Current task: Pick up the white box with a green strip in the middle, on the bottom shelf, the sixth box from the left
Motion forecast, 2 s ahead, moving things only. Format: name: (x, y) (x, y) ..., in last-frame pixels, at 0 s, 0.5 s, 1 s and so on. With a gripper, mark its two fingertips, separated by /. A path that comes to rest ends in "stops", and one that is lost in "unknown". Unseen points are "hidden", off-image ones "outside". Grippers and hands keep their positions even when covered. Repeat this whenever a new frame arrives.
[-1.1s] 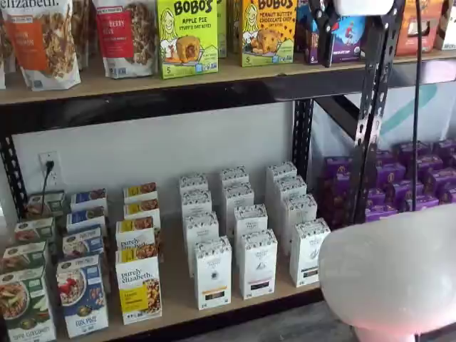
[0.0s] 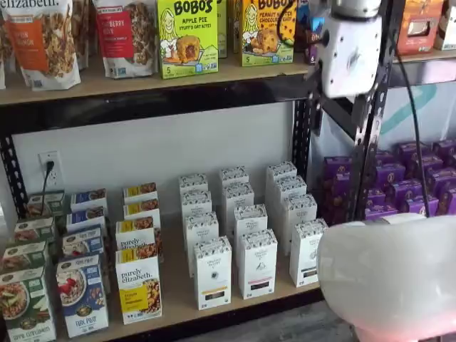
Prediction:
white gripper with black fingers: (316, 135)/(358, 137) (309, 173)/(349, 172) (302, 210)/(341, 207) (296, 235)/(334, 230) (291, 256)/(328, 250)

